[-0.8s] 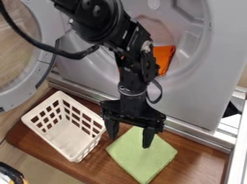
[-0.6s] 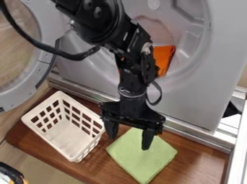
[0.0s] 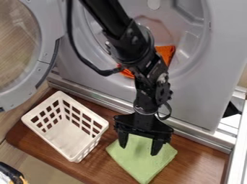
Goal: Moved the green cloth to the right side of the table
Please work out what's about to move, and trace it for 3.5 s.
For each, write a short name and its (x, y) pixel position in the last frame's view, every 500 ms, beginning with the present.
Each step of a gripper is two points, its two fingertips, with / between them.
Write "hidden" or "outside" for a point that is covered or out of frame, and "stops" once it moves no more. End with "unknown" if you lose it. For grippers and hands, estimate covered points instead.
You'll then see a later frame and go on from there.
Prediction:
green cloth: (142, 153) (142, 153) (142, 153) (156, 155) (176, 164) (189, 171) (187, 180) (184, 179)
black robot gripper: (123, 148)/(154, 155) (125, 149)/(154, 156) (126, 150)/(152, 154) (139, 152)/(165, 157) (159, 159)/(186, 167) (173, 164)/(200, 176) (171, 176)/(200, 183) (170, 166)/(202, 179)

